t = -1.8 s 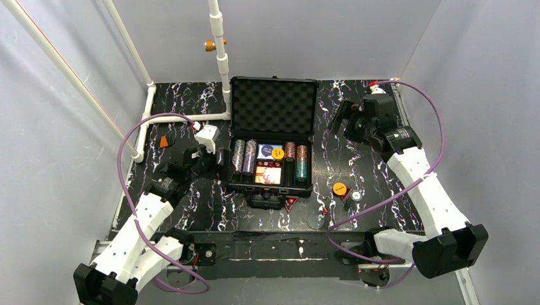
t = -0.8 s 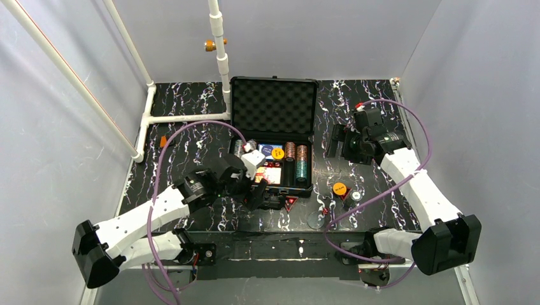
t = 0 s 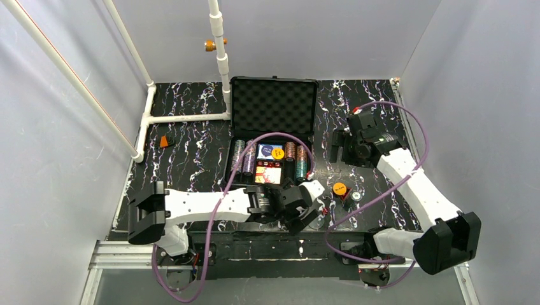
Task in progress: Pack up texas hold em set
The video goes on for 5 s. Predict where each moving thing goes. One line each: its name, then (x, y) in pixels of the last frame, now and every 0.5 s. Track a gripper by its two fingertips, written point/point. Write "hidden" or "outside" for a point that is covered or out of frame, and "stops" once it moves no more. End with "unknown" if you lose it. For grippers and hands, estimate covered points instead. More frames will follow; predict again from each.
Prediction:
left gripper: (295, 232)/(284, 224) (305, 237)/(295, 229) (314, 241)/(305, 232) (322, 238)/(310, 232) (326, 236)/(313, 230) (327, 233)/(311, 228) (326, 231)/(303, 225) stops
right gripper: (332, 162)/(348, 163) (349, 143)/(363, 148) (360, 130)/(375, 137) (360, 130)/(375, 138) (357, 133)/(371, 142) stops

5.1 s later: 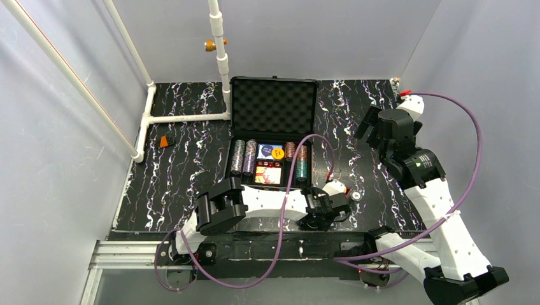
left gripper: (324, 230)/(300, 225) (323, 231)/(300, 226) (314, 232)/(293, 227) (313, 232)/(292, 225) (308, 208)/(292, 201) (290, 158)/(275, 153) (282, 150)/(268, 146) (276, 148)/(262, 144) (275, 149)/(260, 145) stops

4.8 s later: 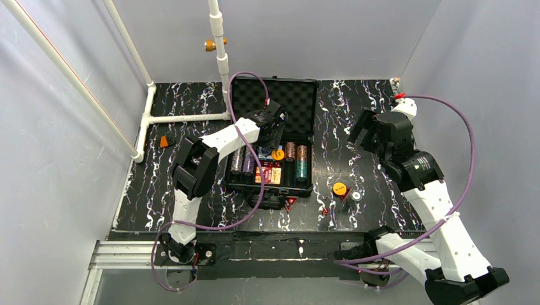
left gripper: (274, 150)/(257, 145) (270, 146)/(253, 141) (261, 147)/(245, 142) (247, 160)/(231, 156) (236, 171)/(221, 167) (238, 172)/(225, 168) (239, 173)/(227, 169) stops
right gripper: (350, 141)/(365, 149) (350, 140)/(364, 149) (349, 141)/(364, 149) (342, 153)/(356, 159) (334, 166)/(349, 169) (327, 172)/(343, 175) (322, 178)/(338, 180) (318, 183)/(333, 184) (315, 185)/(329, 185) (312, 183)/(325, 183) (316, 174)/(328, 174)

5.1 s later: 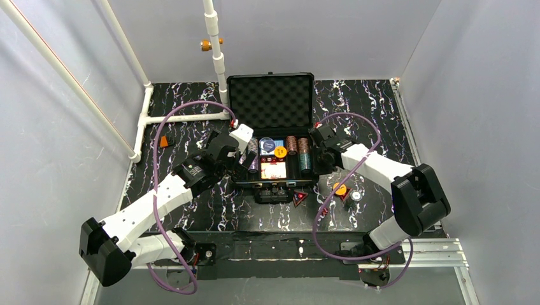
left gripper: (243, 174)/(229, 170) (243, 174)/(229, 170) (242, 174)/(229, 170) (240, 170)/(225, 168) (232, 165)/(216, 163) stops
right gripper: (316, 173)/(329, 173) (316, 165)/(330, 166) (310, 185)/(325, 185) (299, 201)/(315, 196) (293, 206)/(309, 201) (291, 205)/(308, 201) (291, 205)/(309, 202) (293, 205)/(309, 205) (296, 209)/(311, 209) (299, 215)/(313, 215) (301, 220)/(315, 219)

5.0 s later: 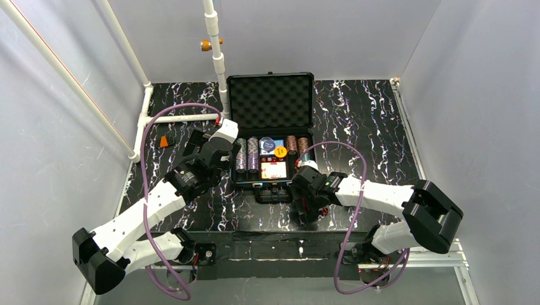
red and black triangular marker: (305, 204) (306, 205) hidden hidden hidden hidden hidden hidden (268, 146) stops
right gripper: (301, 220)/(315, 219) (301, 220)/(314, 218) (302, 219)/(312, 218) (306, 215)/(314, 214) (304, 202)/(311, 201) (296, 184)/(303, 183) (280, 173)/(287, 172) (268, 163)/(276, 161) (263, 150)/(273, 147) stops

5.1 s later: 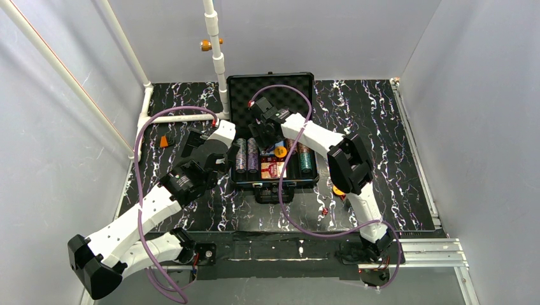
left gripper: (229, 166)/(213, 163) (229, 166)/(213, 163) (232, 171)/(216, 167) (235, 177)/(220, 172) (236, 178)/(221, 173) (237, 177)/(222, 173) (244, 182)/(230, 177) (265, 204)/(253, 197) (292, 220)/(280, 214) (310, 233)/(299, 226) (321, 236)/(309, 230)
right gripper: (261, 148)/(272, 144) (258, 147)/(273, 143) (262, 144)/(278, 140) (291, 164)/(306, 163) (306, 173)/(321, 173) (318, 181)/(334, 181) (324, 183)/(340, 184) (327, 172)/(342, 174) (334, 164)/(349, 167) (343, 156)/(357, 162) (345, 154)/(359, 161)

